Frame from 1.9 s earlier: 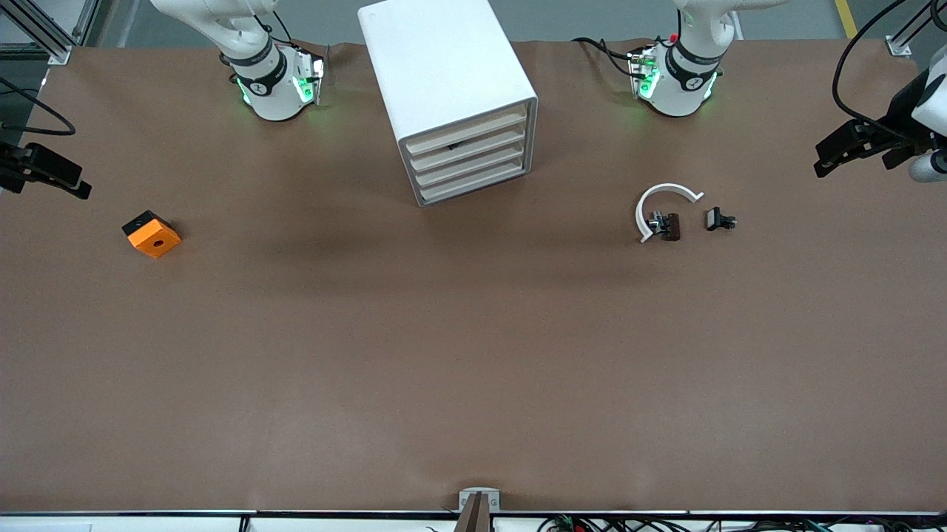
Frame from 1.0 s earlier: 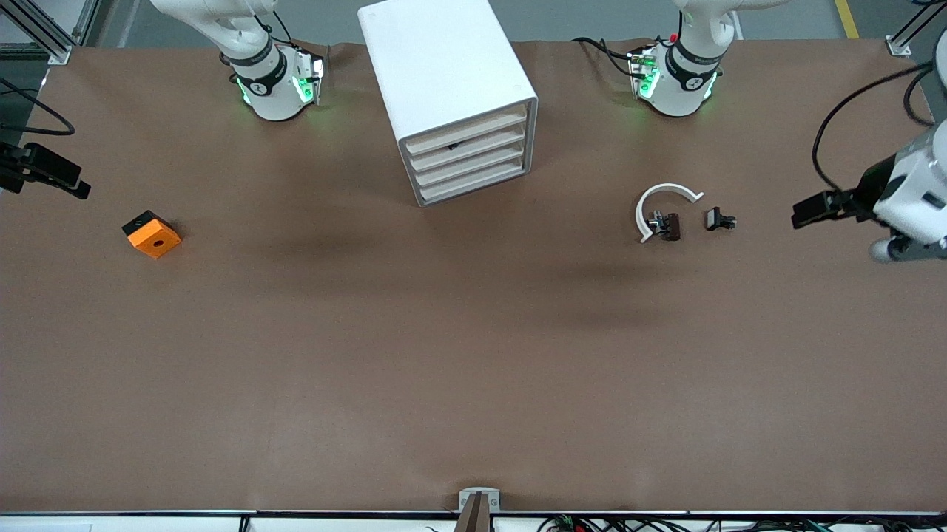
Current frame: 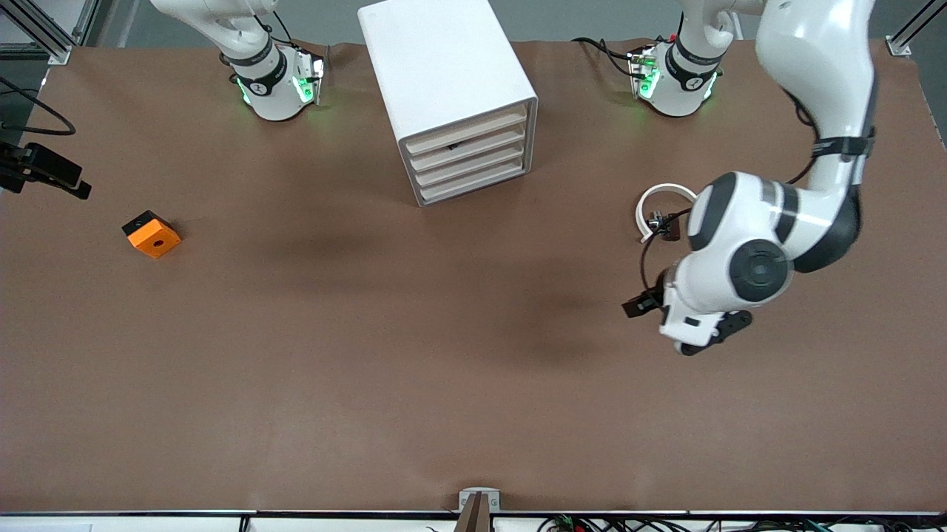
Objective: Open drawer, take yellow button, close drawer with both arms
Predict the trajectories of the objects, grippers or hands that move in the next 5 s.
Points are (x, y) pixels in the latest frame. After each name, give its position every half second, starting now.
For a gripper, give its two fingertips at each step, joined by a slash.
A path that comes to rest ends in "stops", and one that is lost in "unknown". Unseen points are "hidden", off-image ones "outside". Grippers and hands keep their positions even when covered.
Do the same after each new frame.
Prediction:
white drawer: (466, 130) (466, 130) (466, 130) (466, 130) (466, 130) (466, 130) (466, 130) (466, 130) (468, 135) (472, 144) (477, 154)
robot's left gripper: (632, 304)/(672, 283) (550, 278)/(575, 244) (517, 239)/(521, 198) (503, 192)/(502, 155) (490, 169)/(491, 138) (480, 153)/(480, 130) (472, 143)/(471, 127) (469, 134)/(469, 130) (474, 141)/(473, 137) (484, 168)/(484, 164) (490, 195)/(490, 190)
robot's right gripper: (25, 188)/(87, 193) (28, 188)/(90, 194) (80, 185)/(138, 196) (187, 162)/(236, 183) (301, 147)/(343, 174) (372, 157)/(405, 191) (380, 162)/(413, 196) (381, 161)/(415, 195) (384, 160)/(418, 194) (390, 160)/(425, 193) (410, 155)/(447, 185)

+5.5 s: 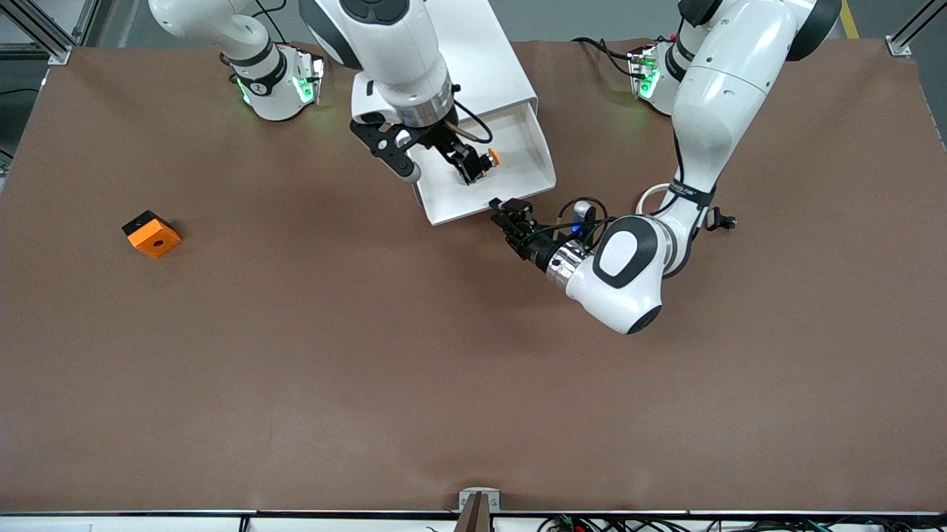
white drawer: (481, 163) (481, 163) (481, 163) (481, 163) (481, 163) (481, 163) (481, 163) (481, 162) (479, 160) (477, 157) (472, 145)
yellow button with black base: (481, 166) (481, 166) (481, 166) (481, 166) (481, 166) (481, 166) (479, 164) (446, 162) (325, 191) (205, 220) (174, 251)
robot's left gripper: (493, 213)/(492, 202) (510, 248)/(506, 214) (551, 284)/(550, 245) (601, 302)/(602, 259) (640, 310)/(650, 266) (648, 307)/(675, 269) (626, 284)/(660, 251) (581, 255)/(618, 232) (534, 232)/(573, 216) (502, 205)/(542, 195) (481, 170)/(522, 165)
robot's right gripper: (432, 146)/(468, 176) (444, 141)/(479, 171) (455, 149)/(486, 179) (455, 154)/(485, 185) (454, 158)/(484, 188) (462, 164)/(480, 183) (464, 169)/(478, 182) (434, 155)/(449, 170) (277, 156)/(299, 166) (169, 227)/(192, 230) (142, 279)/(164, 279)

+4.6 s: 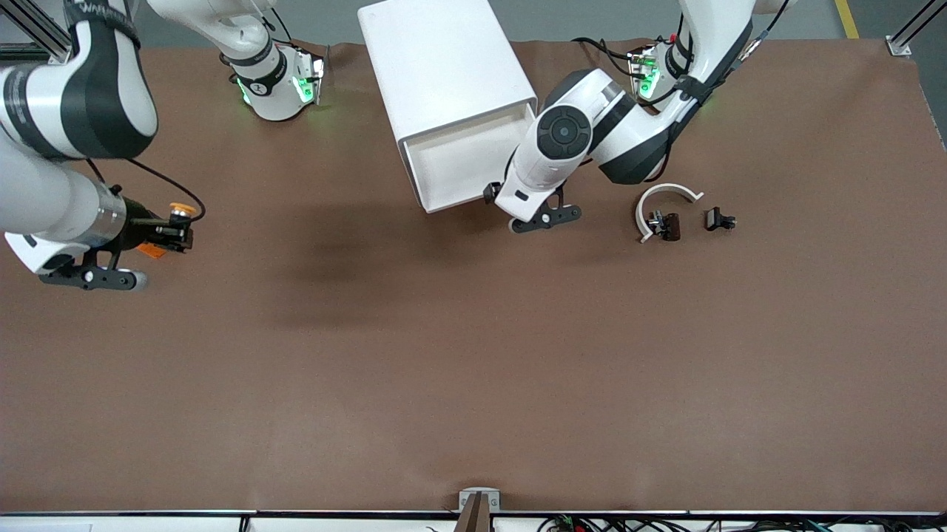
white drawer: (476, 157) (471, 141) (466, 131) stops
yellow button with black base: (179, 226) (172, 258) (181, 276) (198, 276) stops
robot's left gripper: (497, 199)/(538, 190) (478, 163)/(518, 159) (470, 148)/(511, 144) (469, 145)/(509, 140) (486, 180)/(526, 170) (569, 252)/(605, 230) (669, 299)/(703, 272) (759, 311)/(800, 289) (811, 273)/(866, 255) (839, 211)/(901, 198) (828, 178)/(890, 168)
robot's right gripper: (165, 243)/(187, 245) (144, 285)/(165, 285) (168, 287)/(186, 289) (185, 286)/(202, 287) (185, 291)/(201, 291) (178, 292)/(207, 291) (156, 281)/(199, 281) (163, 253)/(211, 258) (121, 223)/(176, 229) (64, 217)/(127, 220) (12, 208)/(76, 208)

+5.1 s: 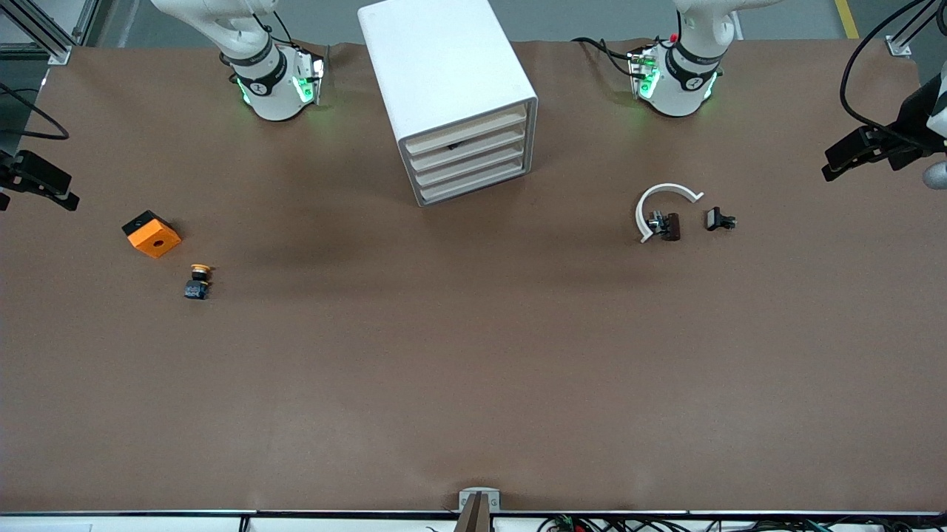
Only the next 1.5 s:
robot's left gripper: (827, 176)/(888, 166) (815, 178)/(876, 169) (795, 177)/(857, 171) (796, 177)/(858, 171)

